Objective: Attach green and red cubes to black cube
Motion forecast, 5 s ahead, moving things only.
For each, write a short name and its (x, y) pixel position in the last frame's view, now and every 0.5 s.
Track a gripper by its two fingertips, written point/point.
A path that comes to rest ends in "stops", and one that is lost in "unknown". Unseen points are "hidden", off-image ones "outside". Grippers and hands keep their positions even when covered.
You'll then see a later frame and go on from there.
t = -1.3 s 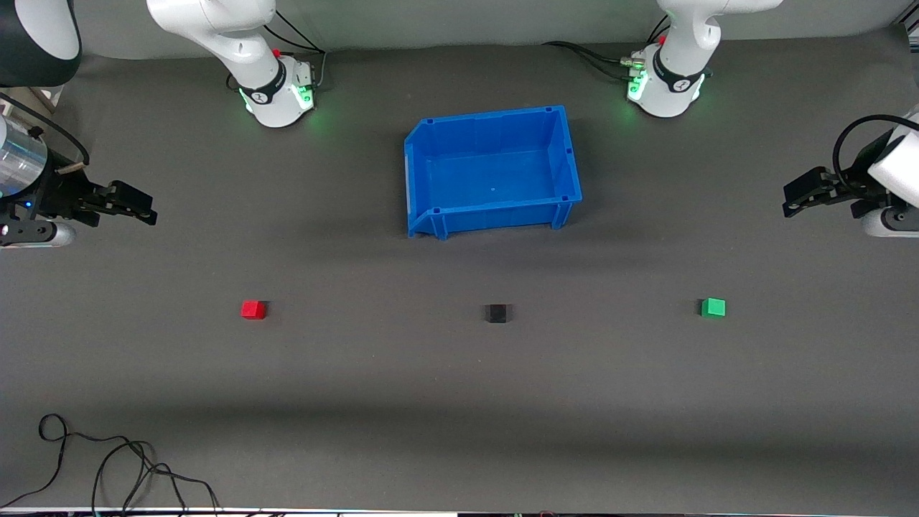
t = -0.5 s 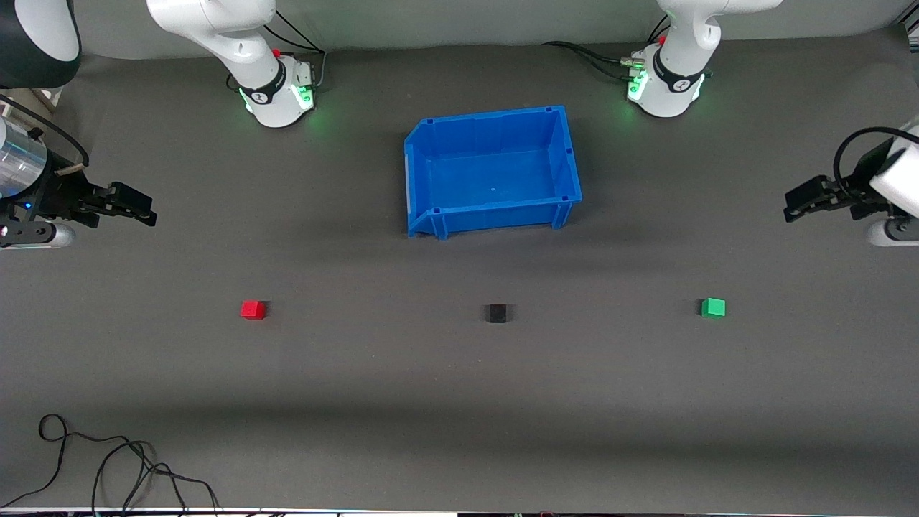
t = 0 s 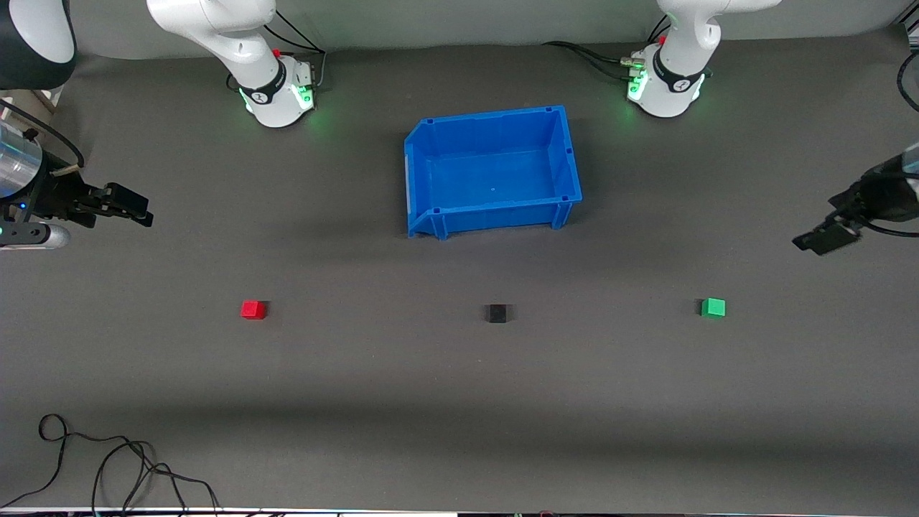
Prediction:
red cube: (253, 309) (253, 309) (253, 309) (253, 309) (253, 309) hidden hidden hidden (258, 310) (298, 318) (370, 327)
green cube: (714, 307) (714, 307) (714, 307) (714, 307) (714, 307) (714, 307) (714, 307) (717, 315) (709, 324) (649, 326) (572, 318)
robot's left gripper: (799, 243)/(832, 206) (842, 267)/(834, 215) (808, 280)/(796, 232) (766, 296)/(753, 255) (739, 310)/(730, 273) (733, 322)/(725, 286) (724, 329)/(716, 293) (717, 323)/(713, 306) (720, 335)/(716, 319) (642, 334)/(640, 317) (569, 328)/(568, 312)
robot's right gripper: (97, 223)/(150, 222) (133, 261)/(181, 260) (178, 290)/(220, 290) (211, 301)/(249, 302) (230, 312)/(265, 313) (237, 315)/(266, 316) (242, 318)/(267, 319) (245, 320)/(263, 320) (248, 321)/(262, 322) (282, 326)/(293, 334) (366, 327)/(371, 342)

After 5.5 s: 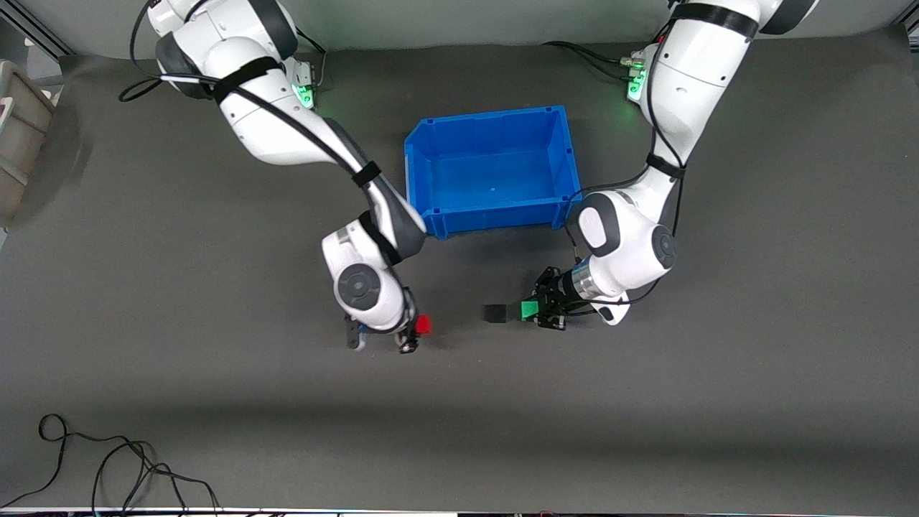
red cube: (422, 325) (458, 312) (462, 318) (465, 325) (464, 323) (463, 321) stops
green cube: (530, 309) (517, 309) (508, 308) (500, 307) stops
robot's left gripper: (528, 319)/(527, 304) (516, 318)/(515, 303) (508, 317)/(507, 302) (497, 316)/(496, 301) (496, 319)/(494, 304) (497, 322)/(495, 307) (500, 329)/(495, 299) (541, 351)/(536, 313) (666, 334)/(673, 293) (746, 286)/(772, 252) (768, 261)/(812, 238)
robot's right gripper: (415, 320)/(416, 336) (450, 306)/(451, 322) (457, 317)/(456, 333) (460, 319)/(459, 335) (459, 319)/(459, 335) (455, 316)/(456, 332) (459, 312)/(460, 328) (459, 307)/(461, 331) (417, 308)/(423, 351) (276, 259)/(297, 304) (133, 212)/(168, 243)

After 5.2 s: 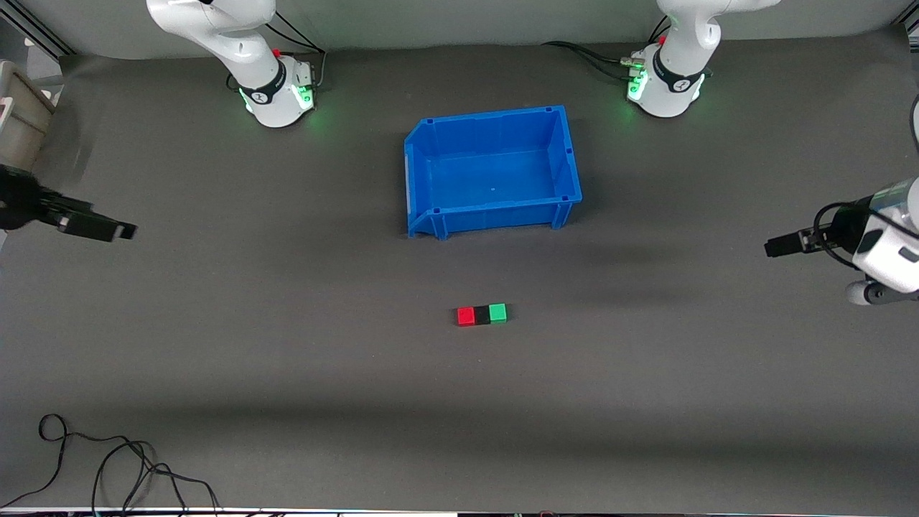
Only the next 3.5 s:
robot's left gripper: (770, 250)/(822, 240) (770, 233)/(827, 233) (772, 225)/(830, 228) (776, 224)/(835, 227) (778, 223)/(837, 227) (780, 223)/(841, 226) stops
robot's right gripper: (92, 212)/(133, 232) (56, 228)/(105, 233) (81, 228)/(134, 229) (76, 227)/(128, 228) (65, 222)/(118, 223) (94, 225)/(148, 225) (101, 225)/(154, 226) (104, 227)/(157, 228)

